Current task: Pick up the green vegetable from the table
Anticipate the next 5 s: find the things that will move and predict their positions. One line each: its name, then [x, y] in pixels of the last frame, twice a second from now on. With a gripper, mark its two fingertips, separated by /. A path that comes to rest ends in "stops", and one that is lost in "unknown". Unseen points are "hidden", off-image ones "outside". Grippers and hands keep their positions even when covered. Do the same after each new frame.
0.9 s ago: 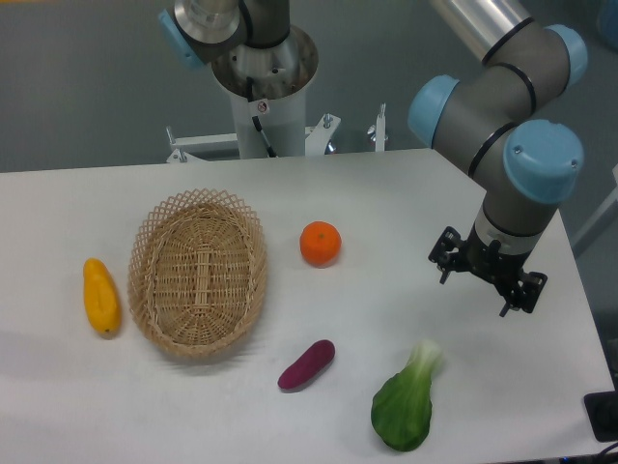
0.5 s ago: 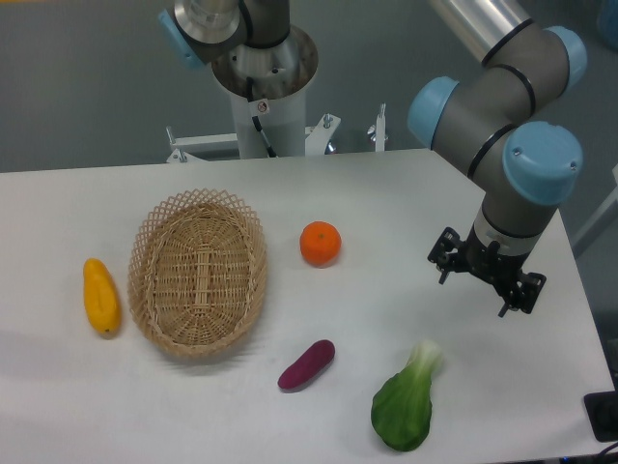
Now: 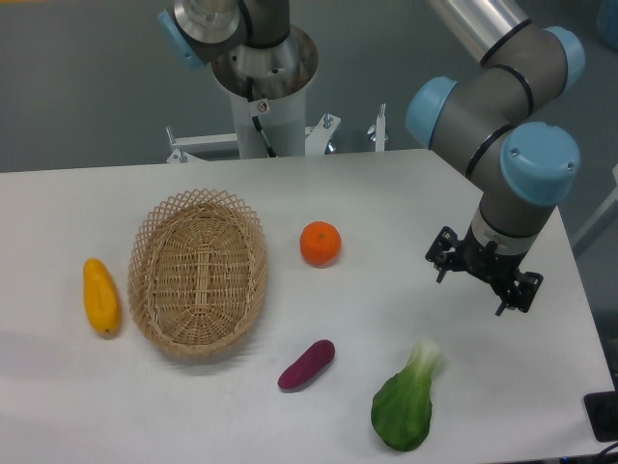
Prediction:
green bok choy: [407, 399] [407, 399] [407, 399] [407, 399] [407, 399] [407, 399] [407, 399] [407, 399] [407, 400] [407, 390] [415, 377]
gripper: [495, 310]/[441, 279] [482, 307]/[431, 277] [439, 316]/[387, 289] [437, 342]/[387, 314] [434, 376]/[383, 347] [434, 394]/[384, 364] [439, 409]/[391, 376] [440, 402]/[395, 369] [421, 390]/[413, 385] [420, 378]/[410, 371] [424, 369]/[414, 363]

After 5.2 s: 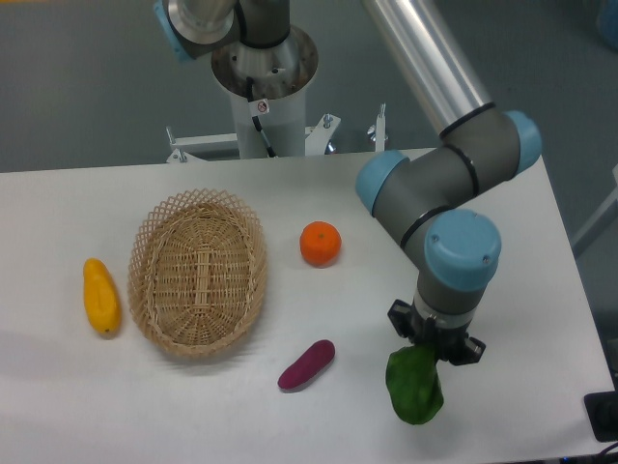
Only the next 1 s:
green bok choy: [418, 371] [444, 351] [459, 338]
gripper: [430, 355]/[420, 350] [457, 330]/[449, 325] [471, 325]/[464, 320]

